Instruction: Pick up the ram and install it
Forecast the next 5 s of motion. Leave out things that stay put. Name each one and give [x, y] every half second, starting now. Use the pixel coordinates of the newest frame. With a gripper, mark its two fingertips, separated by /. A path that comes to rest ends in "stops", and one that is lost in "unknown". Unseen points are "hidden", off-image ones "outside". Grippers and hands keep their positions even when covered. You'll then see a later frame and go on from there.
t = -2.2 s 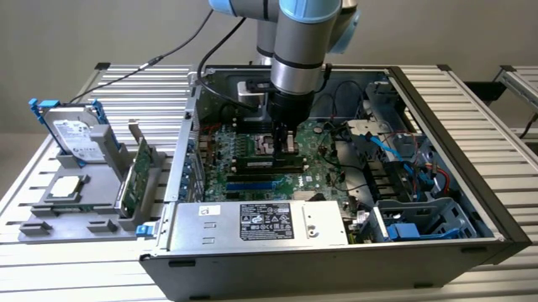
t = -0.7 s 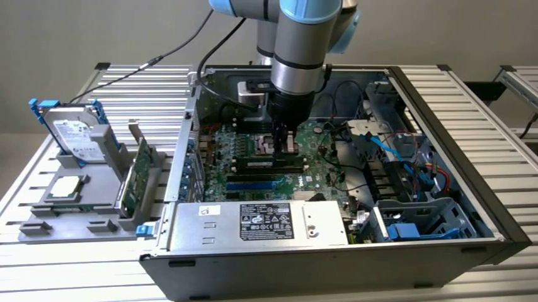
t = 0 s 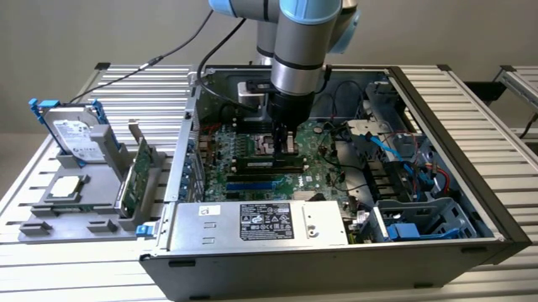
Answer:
gripper: [277, 164]/[278, 165] [277, 164]/[278, 165] [277, 164]/[278, 165] [277, 164]/[278, 165] [277, 164]/[277, 165] [277, 165]/[277, 166] [277, 165]/[277, 166] [277, 162]/[278, 169] [276, 158]/[279, 171] [274, 156]/[276, 168] [271, 152]/[273, 164]

